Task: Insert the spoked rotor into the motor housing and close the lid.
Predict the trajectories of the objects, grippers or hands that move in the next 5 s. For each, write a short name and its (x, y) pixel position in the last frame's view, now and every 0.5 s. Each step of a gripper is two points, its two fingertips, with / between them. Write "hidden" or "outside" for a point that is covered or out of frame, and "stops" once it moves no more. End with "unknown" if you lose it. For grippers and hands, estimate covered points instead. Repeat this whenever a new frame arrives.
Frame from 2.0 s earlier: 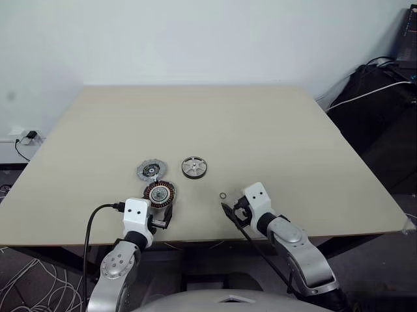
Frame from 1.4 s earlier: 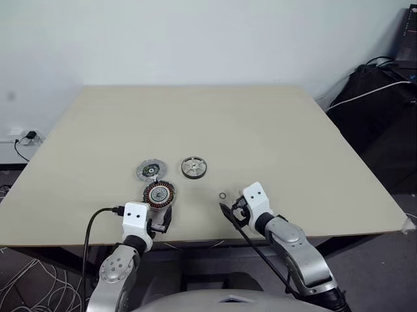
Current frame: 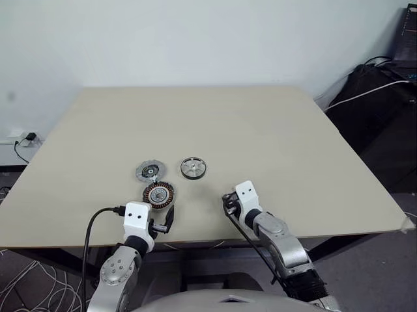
small metal ring: (225, 197) (203, 181) (177, 187) (161, 194) (157, 194) (156, 195) (156, 195) (156, 195) hidden hidden hidden
left gripper: (143, 202)/(173, 205) (143, 204)/(173, 207) (141, 203)/(169, 207) (142, 205)/(169, 209) (142, 206)/(169, 211) (142, 206)/(169, 210) (142, 205)/(170, 209) (149, 197)/(165, 201) (158, 194)/(161, 194) (159, 194)/(162, 195) (159, 190)/(162, 192)
right gripper: (223, 198)/(227, 196) (201, 183)/(205, 180) (176, 189)/(179, 186) (160, 196)/(164, 192) (156, 196)/(160, 193) (156, 199)/(162, 187) (156, 191)/(167, 175) (194, 177)/(197, 174) (214, 181)/(216, 179) stops

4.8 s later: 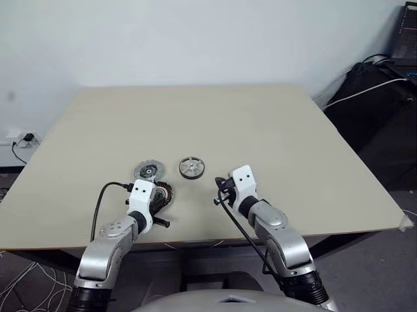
left gripper: (159, 194)/(162, 195) (159, 185)/(162, 186) (158, 177)/(162, 178) (154, 185)/(157, 185) (156, 191)/(160, 191) (158, 191)/(161, 192) (159, 178)/(162, 179) (153, 178)/(156, 178) (149, 189)/(152, 189) (151, 193)/(154, 194) (154, 194)/(157, 195)
right gripper: (215, 179)/(218, 177) (215, 179)/(218, 177) (215, 179)/(218, 177) (215, 178)/(218, 176) (215, 178)/(218, 176) (216, 177)/(218, 175) (216, 177)/(219, 175) (208, 180)/(217, 176) (196, 179)/(213, 171) (194, 164)/(200, 168) (193, 172)/(197, 174)

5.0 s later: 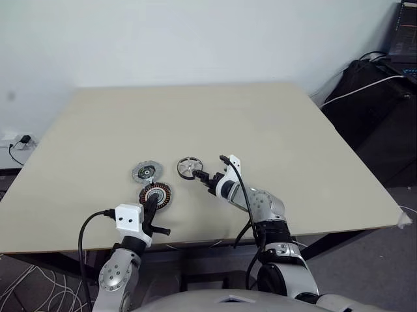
spoked rotor: (190, 168) (190, 168) (189, 168) (188, 168) (186, 167) (165, 173) (155, 186) (151, 195) stops
left gripper: (154, 194)/(157, 195) (158, 200)/(161, 200) (159, 202)/(162, 203) (158, 203)/(162, 204) (160, 203)/(164, 204) stops
right gripper: (193, 172)/(197, 174) (190, 170)/(195, 175) (192, 164)/(197, 170) (189, 165)/(195, 170) (193, 169)/(196, 172) (175, 175)/(178, 178) (167, 187)/(168, 190) (163, 195)/(165, 198) (162, 194)/(164, 197) (163, 194)/(164, 198) (165, 185)/(167, 189)

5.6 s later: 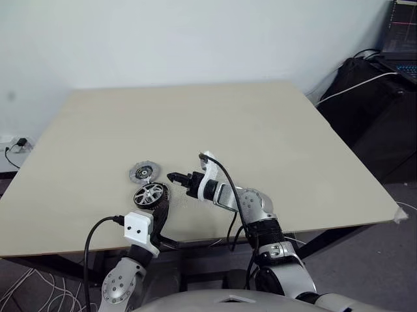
left gripper: (165, 200)/(168, 201) (162, 204)/(165, 206) (153, 202)/(157, 204) (148, 200)/(151, 201) (147, 198)/(150, 198) (152, 197)/(156, 198) (146, 194)/(156, 199) (141, 195)/(152, 199) (140, 195)/(148, 197) (140, 194)/(146, 196) (140, 195)/(144, 197)
right gripper: (167, 175)/(169, 178) (154, 183)/(156, 186) (169, 171)/(170, 173) (177, 165)/(179, 168) stops

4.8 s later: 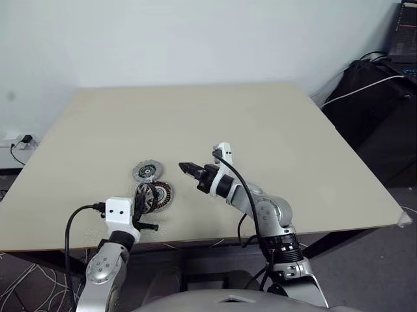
spoked rotor: (147, 198) (147, 198) (147, 198) (147, 198) (146, 193) (146, 189) (149, 186) (152, 188) (154, 189) (152, 187) (150, 187)
left gripper: (140, 193)/(144, 194) (138, 197)/(145, 199) (136, 201)/(146, 204) (136, 203)/(148, 208) (137, 199)/(146, 203) (138, 195)/(144, 198) (142, 192)/(146, 194) (144, 193)/(148, 196) (146, 194)/(150, 196) (144, 192)/(148, 195) (143, 192)/(147, 194)

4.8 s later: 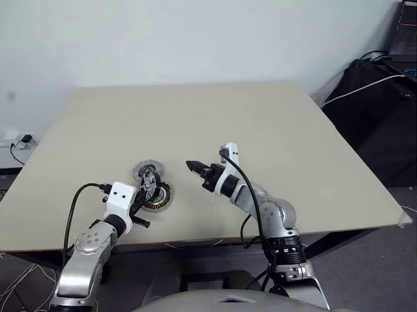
spoked rotor: (150, 185) (150, 190) (150, 190) (155, 194) stops
left gripper: (143, 190)/(147, 192) (143, 194)/(147, 196) (142, 193)/(146, 196) (135, 190)/(158, 199) (136, 188)/(148, 193) (137, 192)/(141, 194) (154, 202)/(157, 204) (157, 207)/(160, 209) (157, 207)/(160, 209) (147, 186)/(150, 187) (143, 190)/(147, 192)
right gripper: (186, 161)/(188, 164) (186, 161)/(188, 164) (186, 161)/(188, 164) (186, 161)/(188, 164) (184, 170)/(186, 172) (179, 183)/(182, 183) (164, 190)/(167, 189) (158, 193)/(161, 191) (156, 195)/(159, 193) (176, 162)/(179, 161) (187, 168)/(190, 166)

